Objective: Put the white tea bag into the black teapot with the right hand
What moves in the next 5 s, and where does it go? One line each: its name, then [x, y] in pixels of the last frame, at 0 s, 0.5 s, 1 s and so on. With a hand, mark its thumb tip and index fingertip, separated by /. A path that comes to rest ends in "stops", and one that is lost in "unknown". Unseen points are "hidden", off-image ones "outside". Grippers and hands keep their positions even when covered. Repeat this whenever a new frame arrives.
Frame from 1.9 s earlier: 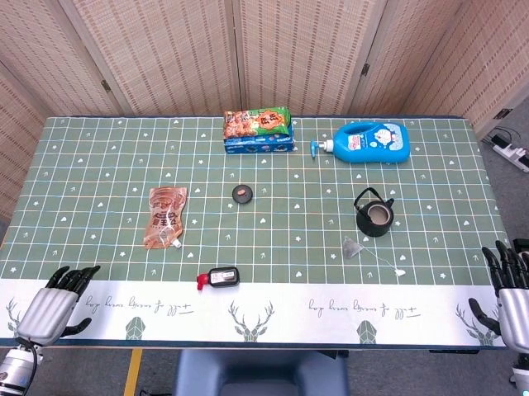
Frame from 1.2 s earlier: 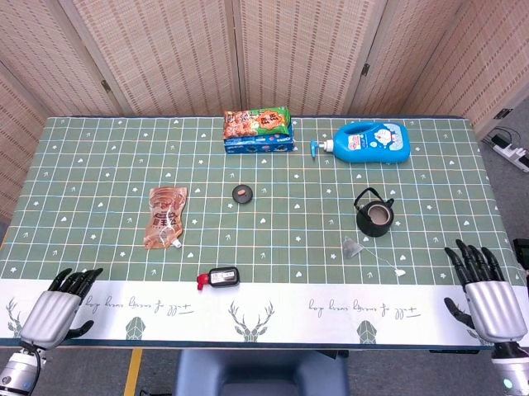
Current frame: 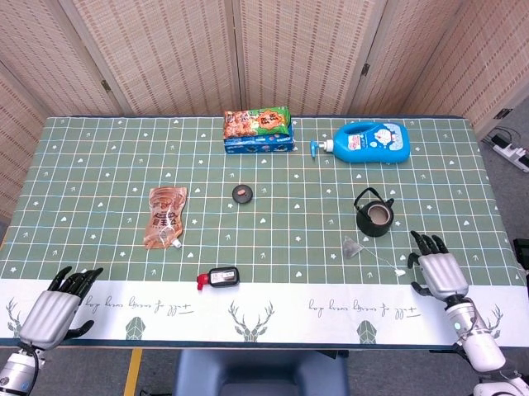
white tea bag: [352, 247] [352, 247] [352, 247] [352, 247] [352, 247] [352, 247] [350, 248] [384, 239] [386, 230] [362, 210] [407, 218]
right robot hand: [412, 283]/[409, 267] [405, 280]/[403, 266] [401, 278]/[399, 266] [398, 275]/[395, 267] [398, 276]/[398, 270] [398, 271]/[399, 265] [395, 247]/[398, 240] [398, 215]/[402, 209] [407, 201]/[412, 195] [407, 197]/[412, 191] [408, 187]/[412, 181]

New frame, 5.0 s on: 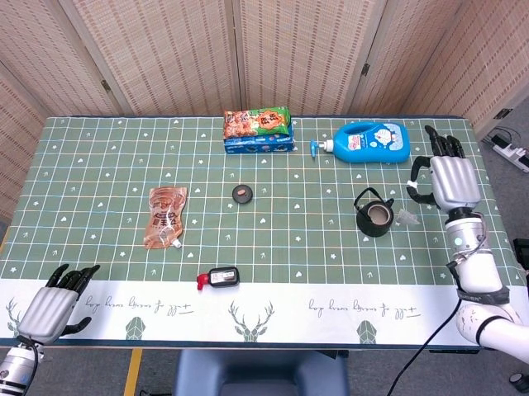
white tea bag: [407, 218] [366, 203] [378, 209] [381, 215] stops
right robot hand: [408, 187]/[412, 181] [398, 187]/[403, 181] [411, 189]/[415, 182] [413, 199]/[417, 193] [394, 216]/[395, 209] [392, 238]/[382, 198] [408, 250]/[395, 203] [407, 245]/[395, 209] [400, 245]/[390, 211] [401, 251]/[390, 208] [397, 258]/[384, 216]

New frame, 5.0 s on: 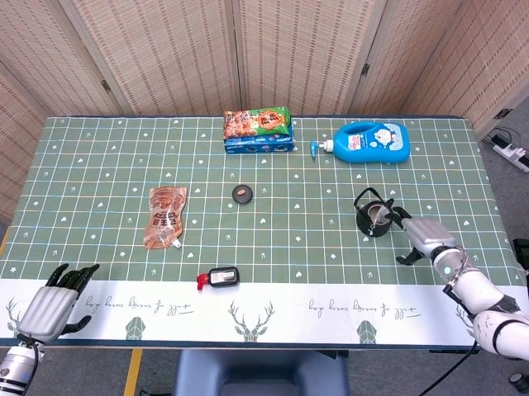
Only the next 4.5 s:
right robot hand: [397, 258]/[384, 216] [391, 257]/[380, 217] [385, 256]/[376, 218] [384, 256]/[375, 220] [393, 259]/[380, 222] [384, 256]/[373, 220] [379, 256]/[369, 221] [385, 255]/[374, 221] [420, 257]/[412, 208] [460, 296]/[467, 246]

